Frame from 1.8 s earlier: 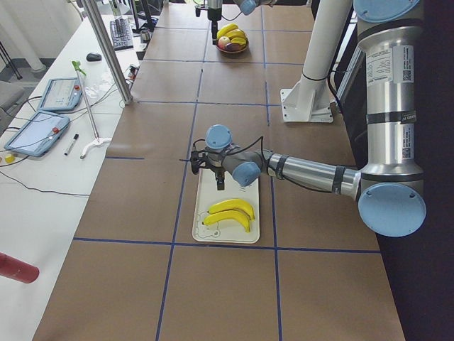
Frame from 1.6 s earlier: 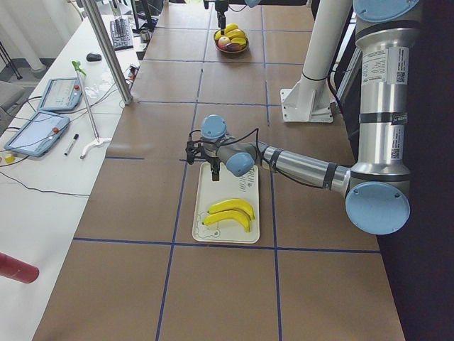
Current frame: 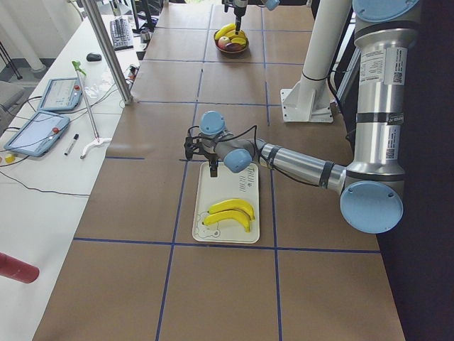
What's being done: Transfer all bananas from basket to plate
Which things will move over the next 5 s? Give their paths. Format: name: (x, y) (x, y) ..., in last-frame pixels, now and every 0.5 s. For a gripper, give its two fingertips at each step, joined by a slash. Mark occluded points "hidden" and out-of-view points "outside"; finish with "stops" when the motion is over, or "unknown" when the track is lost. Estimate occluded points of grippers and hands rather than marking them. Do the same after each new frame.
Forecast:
brown-spotted yellow banana: (233, 33) (233, 33) (233, 33) (233, 33) (231, 32) (228, 29) (223, 32) (216, 47) (213, 59) (213, 68) hidden
robot's left gripper: (214, 174)/(214, 155) (214, 174)/(214, 155) (214, 174)/(214, 155) (214, 174)/(214, 155) (214, 174)/(214, 155) (214, 173)/(213, 154) (213, 170)/(212, 151) (208, 153)/(205, 134) (207, 122)/(200, 105) (211, 104)/(202, 88) (209, 94)/(200, 79)
robot's right gripper: (237, 35)/(237, 26) (239, 37)/(239, 29) (240, 38)/(240, 32) (240, 37)/(239, 33) (239, 34)/(238, 30) (238, 24)/(237, 20) (228, 32)/(228, 29) (221, 47)/(222, 45) (218, 61)/(219, 60) (219, 67)/(220, 67) (227, 72)/(228, 74)

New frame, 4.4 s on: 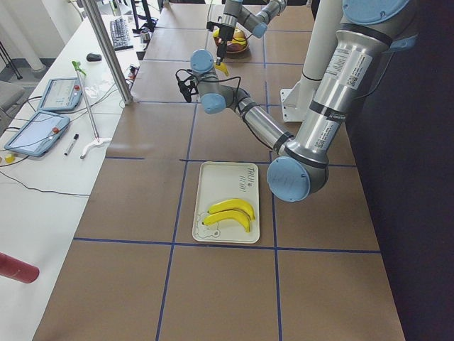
brown-spotted yellow banana: (213, 68) hidden hidden hidden hidden (224, 85) (224, 85) (224, 84) (223, 84) (220, 94) (215, 107)
robot's left gripper: (211, 106)/(203, 90) (209, 96)/(200, 80) (213, 92)/(205, 77) (217, 92)/(209, 77) (220, 92)/(213, 77) (220, 90)/(214, 78) (219, 90)/(214, 79) (218, 88)/(215, 82) (217, 87)/(215, 81) (215, 90)/(212, 84) (209, 110)/(206, 105)
robot's right gripper: (218, 66)/(219, 67) (226, 71)/(227, 73) (232, 75)/(233, 76) (233, 75)/(234, 77) (233, 75)/(234, 77) (234, 75)/(235, 77) (235, 76)/(235, 78) (235, 76)/(235, 78) (234, 74)/(236, 77) (229, 71)/(232, 74) (225, 74)/(228, 72)

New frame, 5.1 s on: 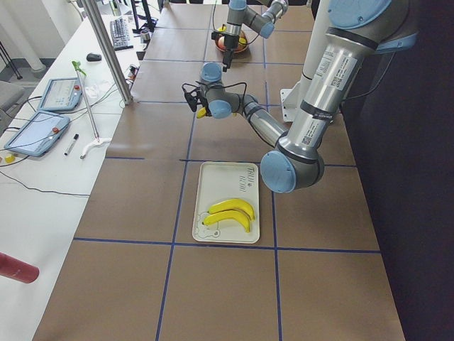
brown-spotted yellow banana: (214, 111) (217, 137) (220, 163) (224, 183) (222, 186) (221, 189) (224, 192) (227, 194) stops
robot's left gripper: (208, 115)/(205, 110) (208, 141)/(205, 135) (212, 170)/(210, 165) (215, 191)/(214, 185) (211, 196)/(209, 190) (211, 198)/(208, 192) (213, 201)/(210, 195) (216, 202)/(212, 193) (218, 201)/(213, 189) (223, 189)/(218, 173) (221, 159)/(220, 143)
robot's right gripper: (225, 73)/(228, 69) (226, 61)/(228, 54) (225, 52)/(226, 44) (225, 52)/(226, 43) (225, 51)/(226, 43) (225, 51)/(226, 43) (225, 51)/(226, 43) (225, 51)/(226, 43) (225, 51)/(226, 43) (222, 46)/(223, 39) (221, 40)/(220, 32)

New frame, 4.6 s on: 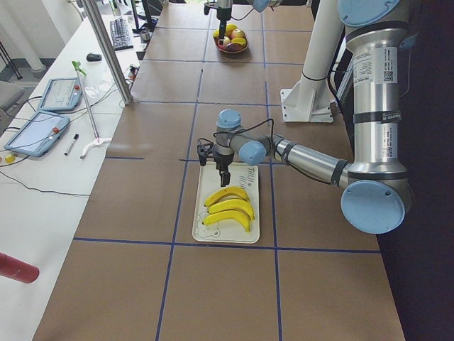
robot's left gripper: (223, 186)/(219, 170) (221, 155)/(220, 140) (221, 142)/(221, 127) stops
robot's right gripper: (222, 46)/(223, 38) (221, 39)/(220, 31) (224, 24)/(220, 16) (229, 20)/(224, 13) (229, 24)/(224, 16) (229, 27)/(224, 19) (230, 30)/(225, 22) (231, 31)/(226, 25) (230, 31)/(227, 27) (230, 31)/(227, 28) (229, 25)/(226, 22)

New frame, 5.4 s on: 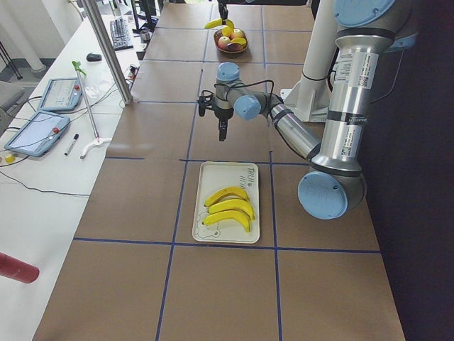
bright yellow banana: (219, 23) (216, 35) (215, 49) (216, 62) (221, 70) (227, 78) (230, 81) stops
robot's left gripper: (222, 141)/(222, 125) (221, 131)/(220, 115) (218, 116)/(217, 100) (215, 102)/(214, 85) (210, 94)/(206, 77) (215, 90)/(211, 73) (224, 89)/(220, 72) (227, 89)/(223, 73) stops
robot's right gripper: (224, 26)/(223, 23) (220, 37)/(219, 34) (218, 51)/(217, 50) (219, 63)/(219, 63) (226, 71)/(226, 71) (232, 77)/(232, 78) (236, 79)/(236, 80) stops

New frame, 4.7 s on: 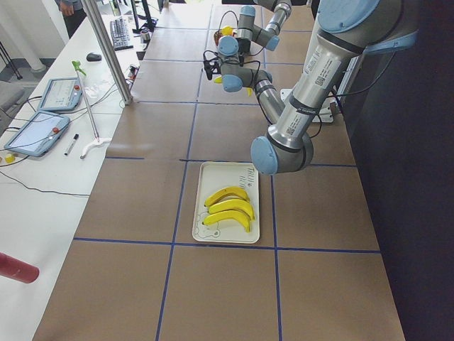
bright yellow banana: (233, 82) (233, 82) (233, 82) (233, 82) (233, 83) (231, 85) (226, 94) (223, 116) (219, 138) (223, 154) (226, 164)
robot's left gripper: (227, 87)/(224, 76) (227, 86)/(225, 75) (227, 85)/(225, 76) (227, 84)/(225, 77) (227, 85)/(225, 78) (226, 85)/(224, 79) (218, 96)/(215, 89) (210, 119)/(207, 113) (208, 143)/(205, 137) (216, 163)/(212, 158) (217, 170)/(213, 165)
robot's right gripper: (238, 80)/(238, 82) (238, 81)/(238, 82) (238, 81)/(238, 82) (238, 81)/(238, 82) (238, 80)/(238, 82) (237, 77)/(237, 80) (227, 78)/(229, 77) (221, 75)/(223, 71) (219, 67)/(220, 59) (221, 58)/(221, 49) (221, 57)/(221, 49)

